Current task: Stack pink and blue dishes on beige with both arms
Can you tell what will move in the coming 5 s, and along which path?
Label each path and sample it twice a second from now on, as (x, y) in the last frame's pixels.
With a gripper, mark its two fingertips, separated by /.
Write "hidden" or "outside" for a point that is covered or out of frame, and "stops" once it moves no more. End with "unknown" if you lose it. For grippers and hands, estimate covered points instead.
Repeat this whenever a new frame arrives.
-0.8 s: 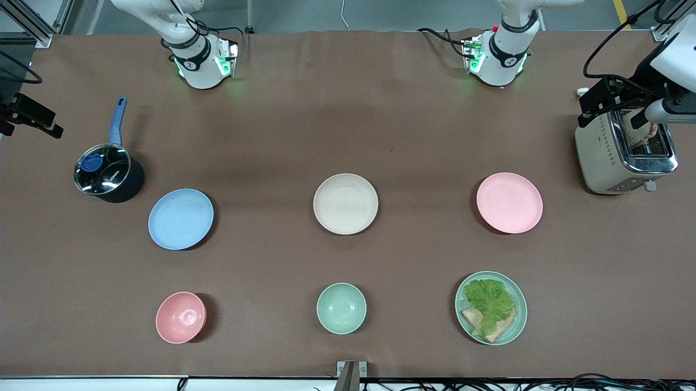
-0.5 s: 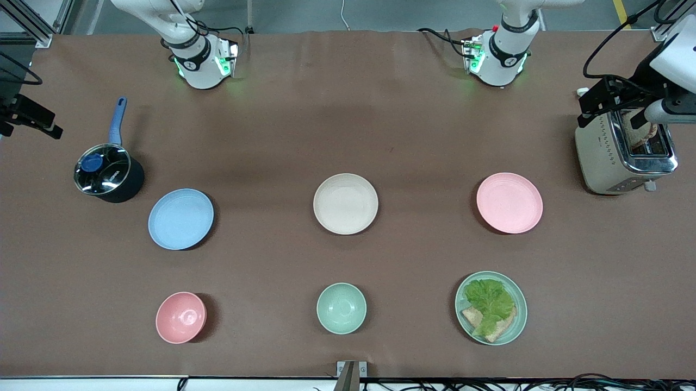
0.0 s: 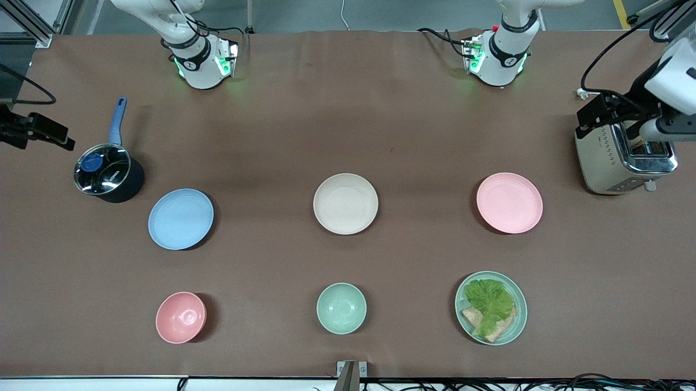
blue plate: (181, 218) (181, 218) (181, 218) (181, 218) (182, 218) (180, 217) (173, 214) (190, 212) (222, 213) (235, 213) (248, 214)
pink plate: (509, 203) (509, 203) (509, 203) (509, 203) (507, 203) (483, 195) (438, 182) (389, 168) (356, 165) (352, 180) (348, 195)
robot's left gripper: (578, 136)/(624, 137) (582, 185)/(621, 188) (546, 209)/(573, 217) (527, 213)/(548, 221) (527, 210)/(538, 215) (532, 214)/(534, 215) (494, 202)/(496, 202) (420, 173)/(422, 174) (379, 174)/(380, 174) (380, 190)/(381, 191) (370, 202)/(372, 203)
robot's right gripper: (28, 145)/(72, 146) (82, 202)/(114, 201) (126, 221)/(150, 218) (146, 221)/(163, 218) (154, 216)/(165, 214) (158, 215)/(160, 215) (136, 214)/(137, 214) (163, 208)/(164, 208) (192, 210)/(193, 210) (207, 210)/(208, 210) (223, 209)/(224, 209)

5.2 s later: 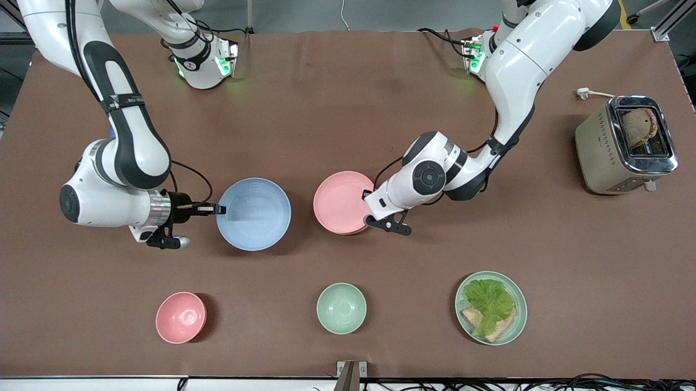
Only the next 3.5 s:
blue plate: (253, 214) (280, 204) (317, 198) (342, 195) (344, 198) stops
robot's left gripper: (372, 205)/(374, 205) (366, 207)/(387, 212) (431, 197)/(469, 197) (520, 164)/(565, 166) (584, 123)/(633, 127) (596, 117)/(648, 120) (600, 125)/(650, 126) (598, 127)/(647, 127)
robot's right gripper: (224, 210)/(225, 210) (249, 202)/(251, 202) (297, 192)/(298, 192) (314, 191)/(315, 191) (311, 192)/(320, 192) (269, 194)/(296, 192) (145, 179)/(180, 184) (43, 147)/(84, 155)

